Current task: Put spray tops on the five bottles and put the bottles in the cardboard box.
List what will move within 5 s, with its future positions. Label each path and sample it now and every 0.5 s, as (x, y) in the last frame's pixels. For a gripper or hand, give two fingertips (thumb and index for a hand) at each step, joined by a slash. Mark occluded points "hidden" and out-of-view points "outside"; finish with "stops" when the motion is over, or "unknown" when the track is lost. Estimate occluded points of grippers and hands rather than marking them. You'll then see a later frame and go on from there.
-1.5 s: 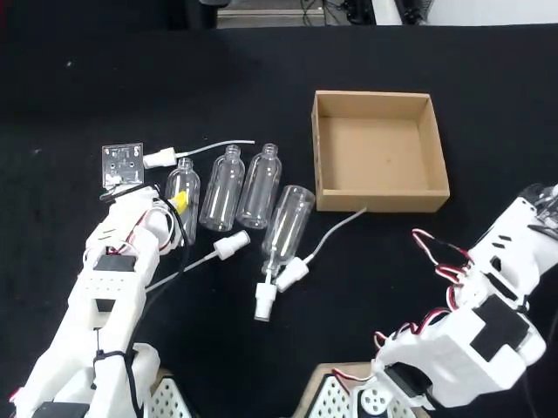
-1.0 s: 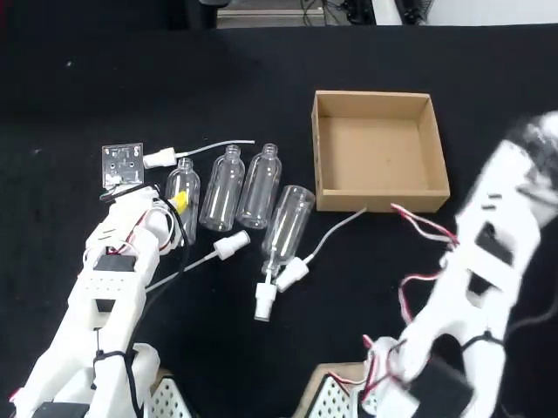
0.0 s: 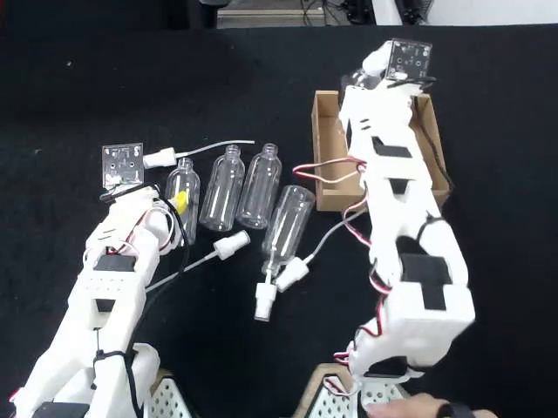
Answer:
clear bottle with white spray top: (366, 84) (351, 88) (336, 92) (328, 98) (322, 106) (322, 111) (329, 108) (334, 104) stops
right gripper: (344, 79)/(380, 88) (331, 84)/(366, 90) (317, 88)/(352, 92) (311, 92)/(345, 96) (306, 99)/(340, 102) (306, 105)/(339, 108) (311, 110)/(351, 110) (323, 121)/(362, 117) (327, 123)/(363, 120) (326, 123)/(361, 119) (330, 117)/(366, 114)
human hand: (384, 416)/(366, 408) (365, 416)/(345, 406) (347, 416)/(323, 403) (336, 416)/(313, 409) (327, 416)/(306, 413) outside outside outside outside outside outside

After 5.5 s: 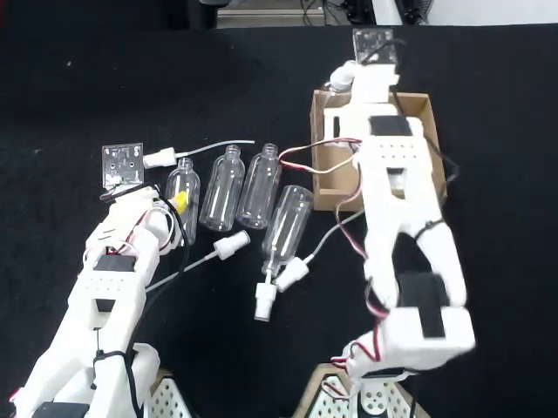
clear plastic bottle: (182, 202) (179, 202) (180, 202) (180, 202) (180, 201) (218, 191) (353, 192) (480, 238) (521, 263) (529, 269) (523, 269)
white spray top with tube: (269, 280) (269, 280) (269, 280) (274, 283) (289, 289) stops
clear plastic bottle: (286, 229) (286, 229) (286, 229) (288, 229) (299, 236) stops
clear plastic bottle: (223, 190) (223, 190) (223, 190) (223, 189) (237, 192) stops
clear plastic bottle: (260, 188) (260, 188) (260, 188) (260, 188) (271, 191) stops
white spray top with curved tube: (311, 255) (311, 255) (311, 255) (316, 259) (341, 284) stops
left gripper: (174, 197)/(185, 192) (168, 196)/(179, 192) (83, 190)/(92, 184) (75, 190)/(83, 185) (75, 190)/(83, 185) (75, 190)/(83, 185) (77, 190)/(85, 184) (81, 189)/(90, 183) stops
right gripper: (337, 106)/(375, 104) (276, 135)/(314, 124) (178, 181)/(213, 164) (160, 192)/(199, 179) (160, 198)/(196, 185) (198, 184)/(233, 171) (334, 182)/(372, 178) (463, 219)/(499, 233) (505, 242)/(537, 264) (513, 247)/(545, 269) (507, 247)/(539, 269)

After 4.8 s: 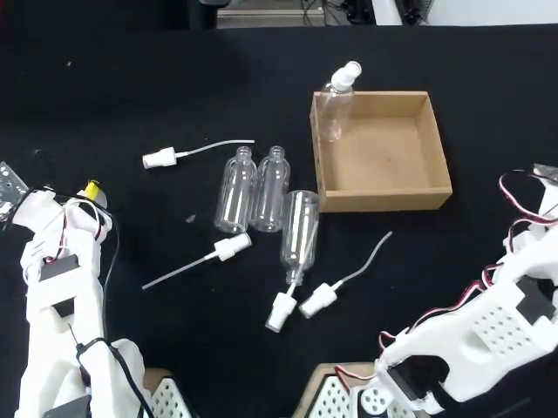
clear plastic bottle: (525, 268) (520, 270) (531, 255) (530, 249) (514, 256) (503, 262) (516, 268) (528, 274) (528, 274) (528, 274) (521, 273)
left gripper: (85, 188)/(94, 182) (85, 188)/(94, 182) (93, 187)/(102, 180) (133, 210)/(144, 207) (192, 248)/(204, 254) (242, 282)/(257, 294) (257, 294)/(277, 309) (272, 307)/(296, 324) (276, 312)/(291, 326) (243, 327)/(254, 335) (178, 298)/(190, 308)
right gripper: (509, 246)/(541, 268) (504, 248)/(536, 270) (514, 233)/(548, 250) (512, 226)/(548, 239) (493, 234)/(533, 243) (481, 240)/(524, 247) (495, 242)/(538, 251) (509, 245)/(551, 256) (509, 245)/(551, 256) (509, 245)/(551, 256) (501, 244)/(543, 253)

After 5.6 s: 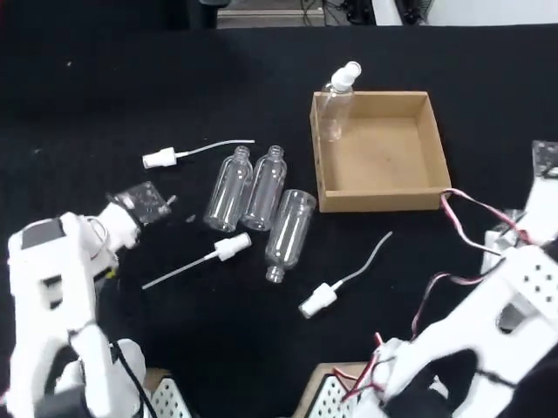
clear plastic bottle: (513, 272) (393, 240) (338, 242) (337, 242) (337, 242) (337, 242) (337, 242) (337, 244) (337, 245) (337, 245) (320, 235)
white spray top with tube: (125, 239) (113, 244) (112, 245) (112, 245) (112, 245) (112, 245) (112, 247) (109, 248) (104, 252) (98, 257) (93, 235)
left gripper: (100, 264)/(112, 274) (92, 253)/(116, 268) (80, 228)/(117, 249) (88, 229)/(115, 243) (68, 217)/(87, 219) (76, 257)/(105, 271) (58, 246)/(83, 258) (61, 226)/(78, 233) (71, 222)/(84, 224) (82, 228)/(93, 228) (88, 209)/(99, 207)
right gripper: (491, 242)/(534, 250) (372, 219)/(415, 219) (316, 232)/(357, 224) (315, 233)/(355, 225) (315, 233)/(355, 225) (315, 233)/(355, 225) (315, 233)/(355, 225) (314, 234)/(355, 226) (314, 235)/(355, 227) (314, 235)/(355, 227) (296, 227)/(338, 215)

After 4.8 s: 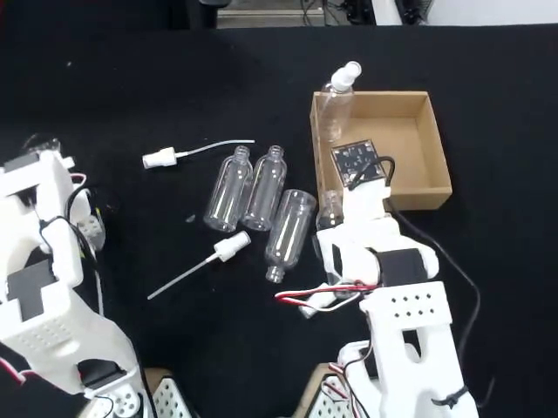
clear plastic bottle: (337, 245) (295, 221) (270, 207) (270, 209) (273, 210) (273, 210) (273, 210) (274, 209) (275, 209) (290, 193) (327, 157)
white spray top with tube: (95, 259) (90, 198) (99, 151) (151, 118) (233, 74) (261, 89) (263, 108) (257, 121) (251, 133) (272, 137) (335, 126)
left gripper: (89, 232)/(99, 231) (87, 174)/(97, 172) (97, 123)/(108, 120) (145, 90)/(161, 88) (223, 66)/(246, 73) (248, 81)/(274, 89) (251, 98)/(276, 107) (213, 106)/(246, 111) (174, 115)/(217, 115) (143, 136)/(187, 131) (123, 174)/(158, 165)
right gripper: (314, 235)/(355, 227) (269, 214)/(312, 196) (241, 206)/(286, 181) (241, 211)/(287, 187) (242, 212)/(289, 188) (242, 212)/(289, 188) (242, 212)/(289, 188) (243, 211)/(289, 187) (244, 210)/(290, 186) (258, 191)/(309, 169) (294, 144)/(356, 127)

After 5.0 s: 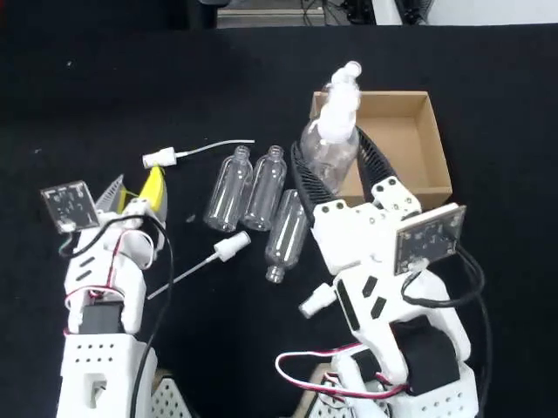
clear plastic bottle: (327, 157) (373, 120) (421, 92) (475, 97) hidden hidden hidden hidden hidden hidden hidden
white spray top with tube: (335, 126) (383, 83) (434, 52) (498, 66) hidden hidden hidden hidden hidden hidden hidden
left gripper: (123, 174)/(158, 165) (133, 182)/(166, 174) (141, 189)/(173, 180) stops
right gripper: (294, 144)/(356, 127) (343, 105)/(402, 103) (395, 74)/(449, 86) (456, 77)/(500, 99) outside outside outside outside outside outside outside

